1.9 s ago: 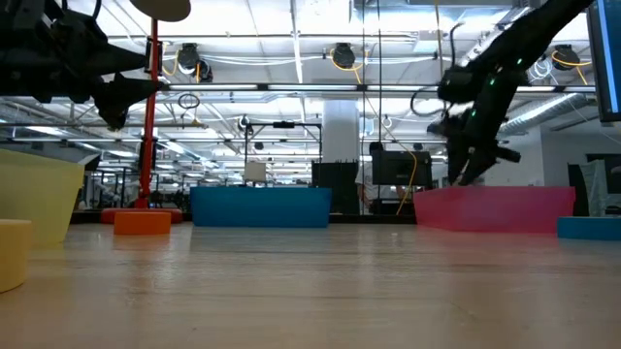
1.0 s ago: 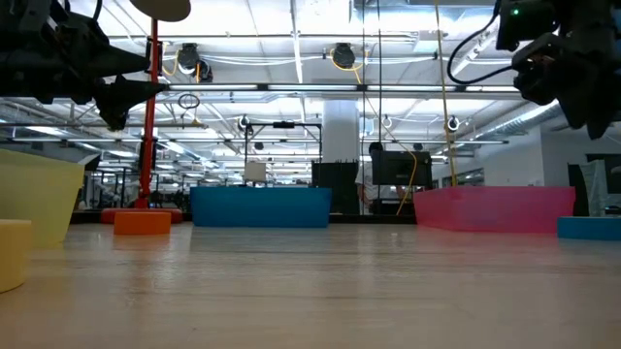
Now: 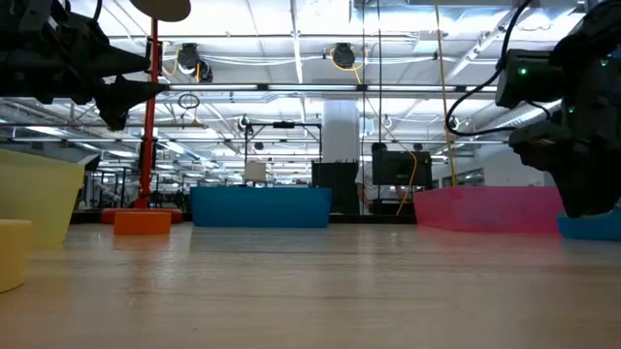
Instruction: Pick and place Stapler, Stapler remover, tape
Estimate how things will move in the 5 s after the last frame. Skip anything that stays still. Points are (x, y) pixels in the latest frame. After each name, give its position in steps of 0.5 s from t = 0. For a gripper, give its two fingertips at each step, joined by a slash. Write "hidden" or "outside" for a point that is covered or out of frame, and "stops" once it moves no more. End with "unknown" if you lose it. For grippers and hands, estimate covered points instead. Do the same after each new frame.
blue tape roll: (593, 226) (591, 227) (590, 229) (573, 204) (470, 83) (395, 65) (322, 33) (295, 26) (293, 39) (292, 52) (252, 110)
robot's left gripper: (165, 85)/(152, 62) (165, 84)/(152, 62) (165, 84)/(152, 62) (166, 86)/(155, 62) (164, 45)/(151, 15) (159, 34)/(149, 5) (196, 37)/(193, 8) (258, 37)/(263, 13) (296, 42)/(305, 23) (304, 42)/(306, 36) (261, 114)/(262, 111)
robot's right gripper: (578, 221)/(595, 225) (554, 216)/(570, 222) (557, 222)/(574, 228) (576, 238)/(583, 240) (455, 68)/(457, 74) (382, 45)/(382, 50) (314, 10)/(313, 15) (290, 2)/(289, 7) (288, 17)/(287, 22) (287, 25)/(286, 34) (294, 13)/(290, 39)

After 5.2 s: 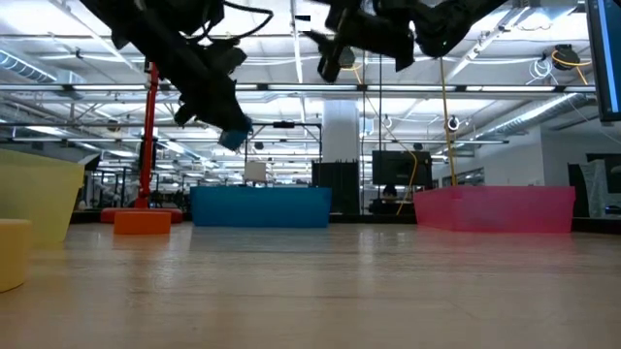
blue tape roll: (236, 133) (242, 144) hidden hidden hidden hidden hidden hidden hidden hidden hidden
robot's left gripper: (251, 129)/(253, 127) (253, 145)/(255, 144) (249, 181)/(251, 181) (237, 204)/(239, 204) (235, 209)/(237, 209) (240, 203)/(251, 203) (234, 139)/(245, 135) (224, 116)/(238, 107) (231, 116)/(248, 108) (234, 118)/(252, 111) (236, 122)/(254, 116)
robot's right gripper: outside/(292, 24) (334, 11)/(330, 28) (384, 13)/(378, 29) (411, 31)/(405, 46) (430, 43)/(426, 58) (431, 44)/(426, 59) (433, 43)/(428, 57) (441, 51)/(434, 66) (460, 58)/(454, 73) (457, 109)/(458, 120) (463, 101)/(461, 114)

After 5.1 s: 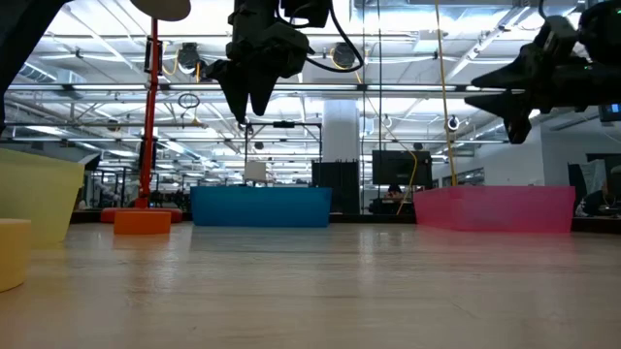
orange tape roll: (143, 223) (143, 223) (143, 223) (143, 223) (139, 223) (268, 127) (275, 174) hidden hidden hidden hidden
robot's left gripper: (236, 123)/(254, 117) (237, 125)/(254, 120) (179, 179)/(194, 183) (149, 212)/(166, 217) (140, 237)/(152, 240) (279, 134)/(282, 132) (287, 172)/(289, 172) (283, 208)/(286, 208) (282, 210)/(288, 209) (275, 174)/(288, 168) (268, 60)/(274, 38)
robot's right gripper: (468, 87)/(464, 102) (470, 116)/(471, 126) (470, 119)/(471, 129) stops

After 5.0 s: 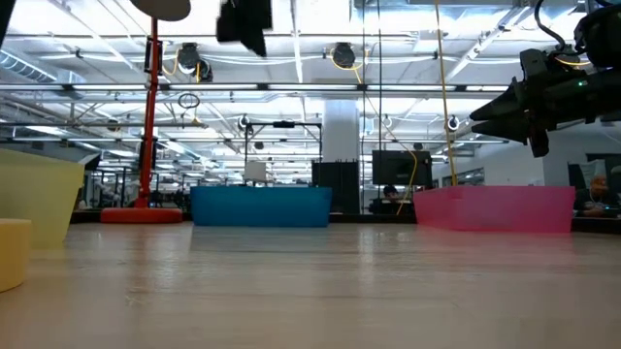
yellow tape roll: (4, 255) (4, 255) (4, 255) (4, 255) (4, 255) (112, 162) (210, 91) (257, 118) (257, 176) hidden hidden
robot's left gripper: (268, 60)/(274, 38) (185, 21)/outside (103, 136)/(37, 127) (63, 171)/outside (21, 238)/outside (15, 272)/outside (247, 108)/(246, 106) (255, 123)/(256, 123) (256, 187)/(257, 188) (259, 201)/(260, 201) (258, 201)/(259, 201)

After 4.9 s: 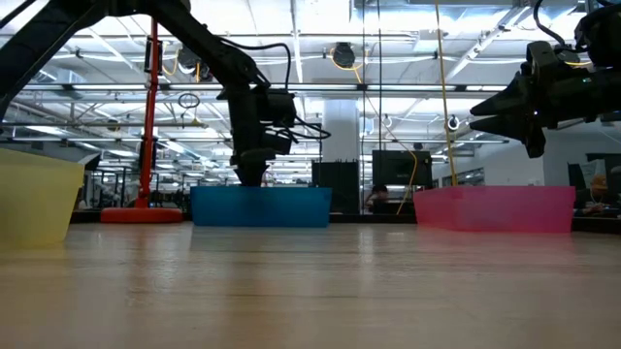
robot's left gripper: (258, 201)/(259, 201) (257, 201)/(260, 202) (255, 187)/(259, 187) (266, 96)/(271, 88) (244, 37)/(251, 27) (184, 61)/(187, 50) (149, 96)/(151, 86) (143, 108)/(145, 99) (149, 88)/(146, 78) stops
robot's right gripper: (469, 116)/(470, 128) (469, 116)/(470, 128) (467, 98)/(467, 111) (477, 51)/(471, 68) outside/(490, 8) (486, 18)/(479, 36) (512, 33)/(504, 54) outside outside outside outside

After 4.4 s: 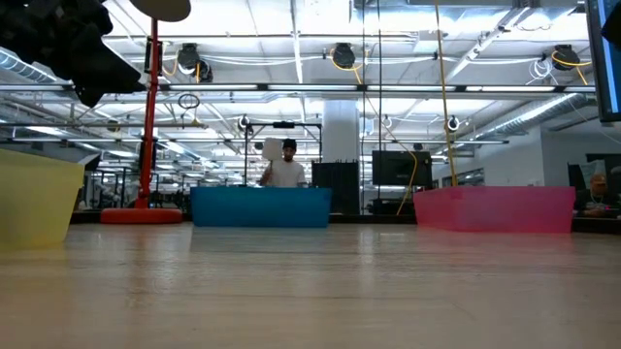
red tape roll: hidden hidden hidden hidden hidden hidden hidden (482, 79) (366, 32) (353, 23) (359, 25)
robot's left gripper: (148, 88)/(145, 78) (146, 91)/(143, 81) (146, 91)/(143, 81) (146, 91)/(143, 81) (146, 92)/(143, 82) (146, 92)/(143, 82) (146, 92)/(143, 82) (152, 80)/(150, 69) (172, 13)/outside (244, 13)/outside (324, 21)/(329, 12)
robot's right gripper: outside outside outside outside outside outside outside (476, 112)/(477, 117) (356, 53)/(356, 58) (342, 40)/(341, 45) (350, 40)/(349, 45)

